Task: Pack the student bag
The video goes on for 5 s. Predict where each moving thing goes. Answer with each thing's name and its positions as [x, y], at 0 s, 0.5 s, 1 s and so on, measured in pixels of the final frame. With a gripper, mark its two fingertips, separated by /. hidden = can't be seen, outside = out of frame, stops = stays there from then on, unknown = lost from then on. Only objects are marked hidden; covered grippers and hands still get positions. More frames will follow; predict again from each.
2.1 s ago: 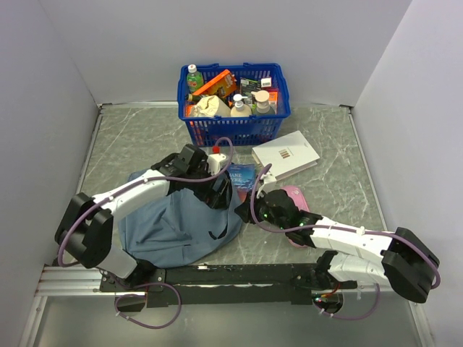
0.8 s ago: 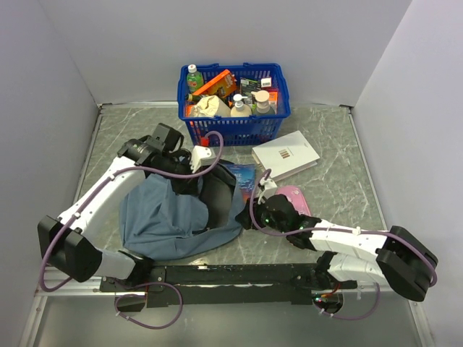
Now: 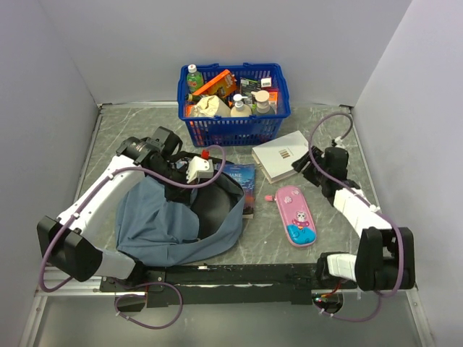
large white book: [286, 155] [286, 155] [286, 155] [284, 155] [283, 154] [285, 144] [266, 176] [275, 175] [260, 179] [230, 204] [206, 216]
robot's right gripper: [293, 164]/[305, 172] [310, 153]/[317, 161] [299, 160]/[304, 168] [296, 162]/[298, 166] [296, 162]/[296, 162] [301, 145]/[301, 145] [283, 184]/[283, 184] [290, 181]/[290, 181] [278, 184]/[278, 184] [247, 201]/[247, 201] [219, 211]/[219, 211]

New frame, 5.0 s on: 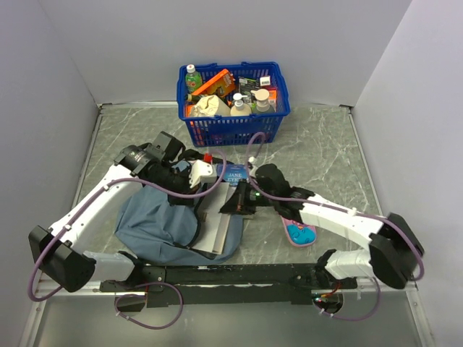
blue-grey backpack: [177, 217] [175, 218] [172, 219] [173, 220] [170, 220] [160, 220] [159, 219] stops
large white book: [208, 216] [196, 217] [190, 218] [190, 218] [183, 218] [164, 220] [165, 223] [166, 223] hidden hidden hidden
robot's left gripper: [195, 205]/[195, 205] [192, 209]/[192, 209] [190, 208]/[190, 208] [191, 208]/[191, 208] [193, 207]/[193, 207] [178, 215]/[178, 215] [176, 227]/[176, 227] [181, 225]/[181, 225] [186, 222]/[186, 222] stops
robot's right gripper: [221, 211]/[221, 211] [186, 207]/[186, 207] [197, 218]/[203, 218] [211, 224]/[217, 223] [210, 231]/[210, 231] [184, 223]/[194, 218] [238, 183]/[254, 183] [243, 196]/[255, 197] [237, 192]/[247, 193] [231, 188]/[240, 189] [237, 198]/[239, 198]

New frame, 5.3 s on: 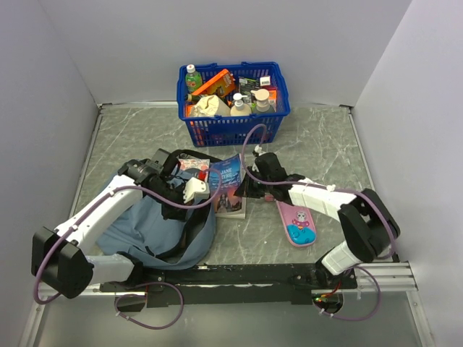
blue Jane Eyre book: [227, 187] [221, 185] [215, 184] [212, 201] [212, 211] [211, 210] [209, 211] [199, 221] [191, 230] [185, 217] [178, 212]
robot's left gripper: [186, 220]/[186, 220] [180, 201]/[180, 201] [180, 202]/[180, 202] [180, 200]/[180, 200] [181, 203]/[181, 203] stops
robot's right gripper: [237, 193]/[237, 193] [243, 179]/[244, 179] [227, 172]/[227, 172] [216, 210]/[217, 210] [212, 216]/[212, 216] [218, 206]/[219, 206] [203, 207]/[204, 206] [192, 217]/[192, 216] [205, 224]/[205, 224] [197, 202]/[198, 202] [183, 211]/[193, 210]

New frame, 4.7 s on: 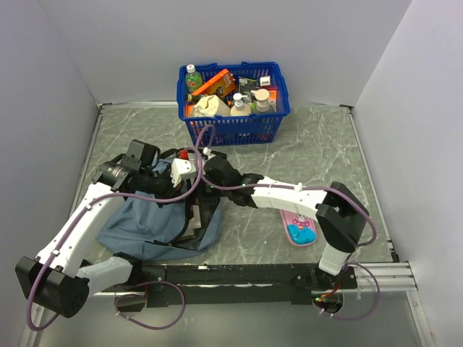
robot's left gripper: [184, 200]/[184, 200] [184, 202]/[184, 202] [184, 204]/[184, 204] [179, 207]/[179, 207] [165, 214]/[165, 214] [153, 218]/[153, 218] [156, 217]/[156, 217] [158, 216]/[158, 216] stops
robot's right gripper: [186, 202]/[187, 202] [194, 208]/[203, 207] [197, 198]/[197, 198] [186, 205]/[188, 205] [220, 158]/[226, 160] [204, 168]/[213, 169] [198, 175]/[207, 176] [204, 180]/[215, 181] [204, 181]/[211, 181] [208, 180]/[208, 180] [254, 187]/[254, 187]

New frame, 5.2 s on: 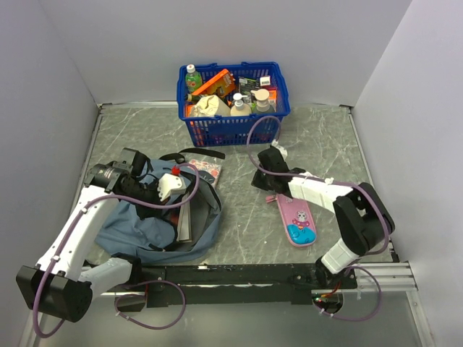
floral Little Women book: [200, 181] [200, 181] [198, 181] [198, 181] [227, 181] [243, 181] [245, 181] [245, 179] [242, 177] stops
robot's right gripper: [253, 183]/[253, 183] [211, 167]/[223, 170] [207, 180]/[219, 182] [213, 178]/[213, 178] [245, 180]/[245, 180] [267, 174]/[269, 175] [256, 183]/[269, 190] [250, 182]/[261, 189] [246, 174]/[257, 181] [247, 176]/[258, 184] [248, 181]/[259, 188]

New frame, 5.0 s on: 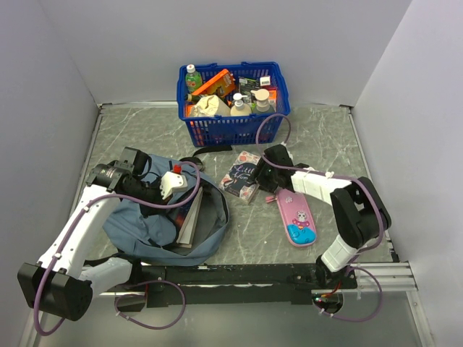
floral Little Women book: [242, 176] [242, 176] [240, 175] [235, 171] [231, 169] [229, 169] [229, 169] [231, 172] [239, 179] [245, 182] [246, 182]
robot's left gripper: [167, 213]/[167, 213] [167, 213]/[167, 213] [167, 213]/[167, 213] [167, 213]/[167, 213] [167, 213]/[167, 213] [167, 213]/[167, 213] [167, 213]/[167, 213] [167, 213]/[167, 213] [167, 213]/[167, 213] [169, 193]/[176, 211] [210, 146]/[216, 166]
robot's right gripper: [248, 180]/[259, 187] [248, 180]/[258, 187] [246, 176]/[256, 183] [242, 168]/[250, 175] [235, 168]/[243, 174] [235, 172]/[244, 178] [233, 168]/[241, 174] [234, 171]/[234, 171] [243, 180]/[243, 180] [252, 180]/[265, 187] [264, 179]/[277, 187]

